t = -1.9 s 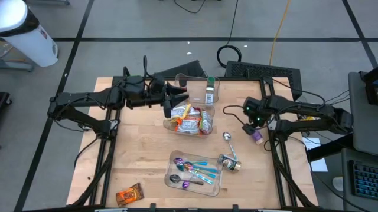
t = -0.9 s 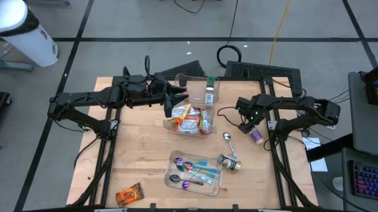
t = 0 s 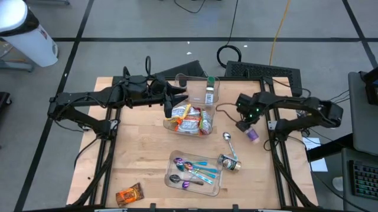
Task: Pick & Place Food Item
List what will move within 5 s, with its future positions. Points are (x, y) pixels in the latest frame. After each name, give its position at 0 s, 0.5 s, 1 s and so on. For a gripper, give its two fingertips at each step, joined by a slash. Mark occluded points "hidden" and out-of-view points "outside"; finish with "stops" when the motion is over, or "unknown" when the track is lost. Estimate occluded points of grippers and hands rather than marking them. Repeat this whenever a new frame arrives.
purple-label spice bottle: (250, 133) (227, 111) (216, 109) (212, 107) (212, 104) (213, 102) (210, 100) (207, 99) (207, 102) (205, 110) (204, 113)
robot's left gripper: (186, 90)/(188, 96) (187, 91)/(189, 97) (205, 104)/(206, 108) (207, 105)/(209, 109) (207, 105)/(209, 110) (209, 103)/(211, 111) (208, 102)/(211, 111) (207, 105)/(209, 111) (208, 106)/(209, 111) (204, 118)/(204, 123) (203, 119)/(203, 124)
robot's right gripper: (244, 129)/(248, 126) (224, 102)/(226, 100) (214, 98)/(214, 95) (210, 98)/(209, 95) (210, 97)/(209, 94) (212, 91)/(211, 88) (213, 87)/(211, 84) (209, 88)/(207, 85) (209, 88)/(207, 84) (213, 98)/(206, 92) (208, 105)/(205, 98)

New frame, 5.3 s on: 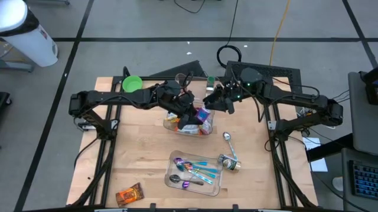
purple-label spice bottle: (204, 114) (203, 110) (204, 104) (205, 90) (197, 84) stops
robot's left gripper: (203, 119)/(203, 124) (202, 116)/(202, 122) (202, 110)/(202, 115) (198, 90)/(198, 97) (179, 60)/(179, 66) (171, 55)/(170, 61) (173, 60)/(172, 65) (174, 62)/(174, 68) (175, 64)/(175, 69) (175, 64)/(175, 69) (177, 67)/(176, 72)
robot's right gripper: (205, 106)/(203, 100) (205, 104)/(203, 100) (205, 97)/(204, 94) (208, 83)/(207, 79) (198, 77)/(199, 72) (188, 74)/(190, 70) (190, 82)/(193, 77) (187, 84)/(190, 79) (188, 83)/(191, 78) (189, 81)/(193, 76) (188, 80)/(194, 73)

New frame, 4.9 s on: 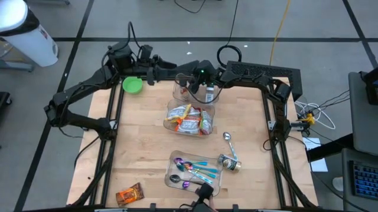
silver spoon with blue handle: (230, 145) (230, 145) (230, 145) (230, 145) (230, 145) (230, 145) (230, 145) (230, 145) (234, 145) (234, 140) (220, 126)
robot's left gripper: (177, 66)/(176, 72) (177, 65)/(177, 71) (178, 61)/(177, 66) (155, 76)/(154, 85) (141, 90)/(142, 98) (165, 103)/(164, 110) (165, 100)/(166, 106) (165, 99)/(166, 105) (165, 98)/(166, 104) (165, 98)/(166, 104) (176, 103)/(177, 107)
robot's right gripper: (188, 81)/(194, 74) (187, 72)/(194, 66) (185, 64)/(191, 60) (188, 77)/(190, 72) (211, 107)/(214, 98) (224, 132)/(229, 125) (231, 142)/(237, 137) (225, 143)/(232, 139) (233, 141)/(234, 140) (230, 132)/(230, 132) (218, 119)/(218, 119)

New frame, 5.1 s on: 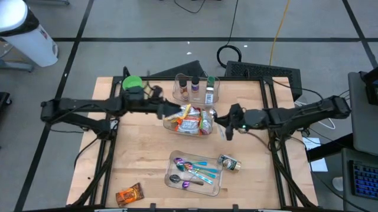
silver spoon with blue handle: (217, 123) (209, 122) (210, 124) (210, 124) (212, 125) (213, 126) (211, 131) (210, 131) (210, 131) (211, 145) (201, 151)
robot's left gripper: (181, 107)/(182, 110) (200, 117)/(204, 121) (201, 116)/(204, 119) (203, 119)/(203, 119) (202, 121)/(202, 121) (205, 122)/(205, 122) (203, 130)/(203, 131) (202, 131)/(202, 131) (199, 123)/(199, 125) (194, 106)/(191, 110) (182, 76)/(179, 82)
robot's right gripper: (215, 120)/(215, 120) (204, 120)/(204, 120) (205, 120)/(205, 120) (204, 123)/(204, 122) (209, 125)/(210, 120) (208, 133)/(209, 127) (210, 139)/(210, 134) (210, 138)/(209, 135) (209, 136)/(209, 136) (211, 147)/(211, 147) (199, 155)/(199, 154)

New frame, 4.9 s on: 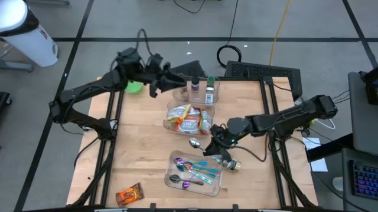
silver spoon with blue handle: (204, 150) (190, 157) (190, 161) (191, 166) (192, 169) stops
robot's left gripper: (185, 81)/(182, 86) (179, 76)/(177, 82) (182, 87)/(182, 92) (188, 94)/(189, 99) (188, 93)/(190, 98) (179, 85)/(180, 92) (167, 75)/(167, 82) (176, 84)/(176, 92) (178, 85)/(178, 94) (175, 77)/(177, 85) (176, 77)/(178, 84)
robot's right gripper: (204, 155)/(203, 154) (192, 159)/(192, 158) (195, 170)/(195, 170) (196, 172)/(196, 171) (192, 168)/(193, 162) (192, 133)/(192, 128) (204, 117)/(202, 112) (201, 117)/(200, 111) (202, 104)/(201, 97) (199, 112)/(198, 106) (209, 112)/(207, 107)

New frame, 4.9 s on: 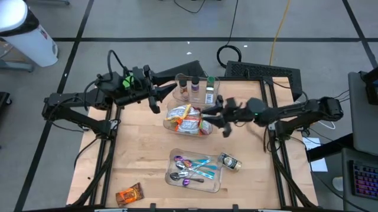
robot's left gripper: (175, 76)/(177, 84) (176, 80)/(179, 88) (176, 76)/(178, 84) (176, 76)/(178, 83) (176, 76)/(178, 83) (166, 84)/(167, 92) (148, 83)/(147, 91) (160, 89)/(159, 96) (163, 93)/(162, 100) (164, 93)/(164, 101) (167, 94)/(167, 102)
robot's right gripper: (202, 118)/(201, 113) (226, 101)/(222, 96) (221, 95)/(219, 90) (234, 83)/(231, 77) (217, 112)/(216, 107) (235, 152)/(234, 147) (243, 168)/(244, 163) (237, 169)/(238, 166) (238, 179)/(239, 177) (239, 184)/(240, 180) (234, 180)/(233, 177)

